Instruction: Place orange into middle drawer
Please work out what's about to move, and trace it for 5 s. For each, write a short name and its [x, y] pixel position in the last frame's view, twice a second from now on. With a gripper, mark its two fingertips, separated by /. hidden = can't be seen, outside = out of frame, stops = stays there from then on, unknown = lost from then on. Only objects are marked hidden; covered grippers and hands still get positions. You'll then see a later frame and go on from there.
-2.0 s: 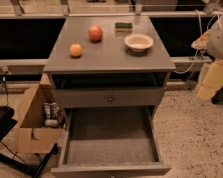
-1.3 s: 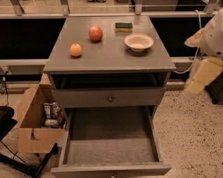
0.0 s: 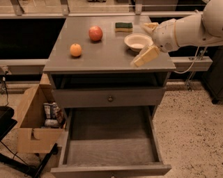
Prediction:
robot gripper: [132, 65]/[141, 26] [117, 60]/[128, 26] [101, 55]/[114, 25] [87, 52]/[101, 27] [75, 53]/[87, 30] [69, 56]/[79, 37] [67, 56]/[75, 44] [68, 56]/[75, 47] [68, 56]/[76, 47] [70, 54]/[78, 45] [72, 53]/[80, 44]

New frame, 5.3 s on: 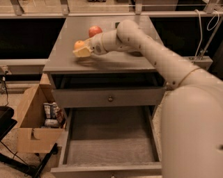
orange: [80, 47] [107, 38] [127, 37] [128, 63] [128, 89] [124, 102] [123, 110] [122, 116] [120, 122] [122, 128] [122, 132]
robot gripper: [74, 52]/[81, 43] [99, 45]/[109, 33] [118, 45]/[130, 31] [119, 70]/[129, 57] [120, 95]/[129, 84] [117, 107]/[125, 97] [116, 114]/[123, 105] [115, 120]/[123, 111] [114, 126]/[121, 118] [116, 133]/[123, 124] [117, 137]/[124, 128]

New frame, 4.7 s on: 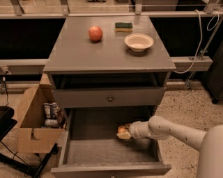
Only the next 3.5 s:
orange: [122, 130] [122, 132] [121, 133] [122, 134] [126, 134] [128, 135] [129, 135] [131, 137]
robot gripper: [117, 135]/[124, 126] [117, 137]/[124, 128] [116, 139]/[123, 128] [115, 141]/[122, 128] [117, 144]/[125, 125] [118, 148]/[128, 124] [121, 155]/[131, 127] [125, 161]/[135, 129]

